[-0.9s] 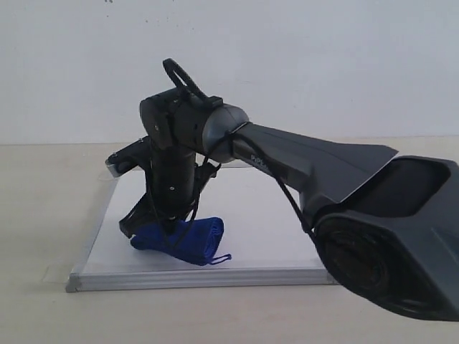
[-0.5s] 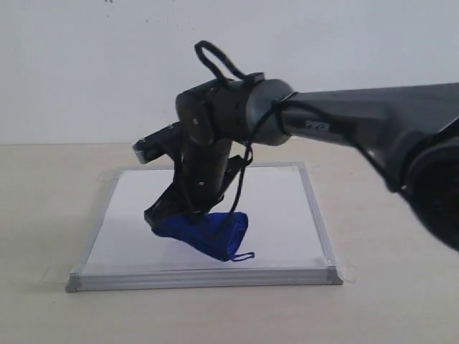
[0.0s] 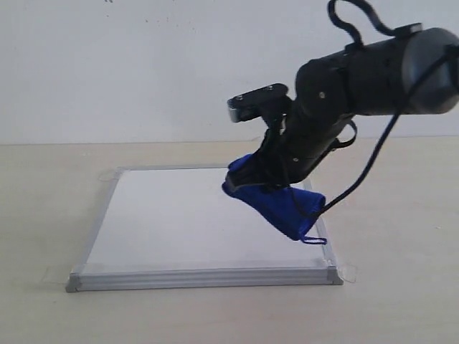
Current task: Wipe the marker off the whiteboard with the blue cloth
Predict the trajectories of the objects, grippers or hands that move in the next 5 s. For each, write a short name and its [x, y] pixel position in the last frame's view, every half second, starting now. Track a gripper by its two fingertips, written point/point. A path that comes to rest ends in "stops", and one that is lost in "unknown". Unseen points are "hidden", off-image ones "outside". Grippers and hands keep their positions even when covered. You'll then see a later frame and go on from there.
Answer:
blue cloth: [276, 201] [354, 195] [350, 207] [348, 216] stops
robot's right gripper: [260, 186]/[267, 183] [340, 173]/[347, 173] [332, 193]/[339, 194] [340, 201]/[347, 203] [334, 201]/[352, 205] [329, 199]/[362, 209] [338, 178]/[374, 183] [388, 172]/[392, 172] outside outside outside

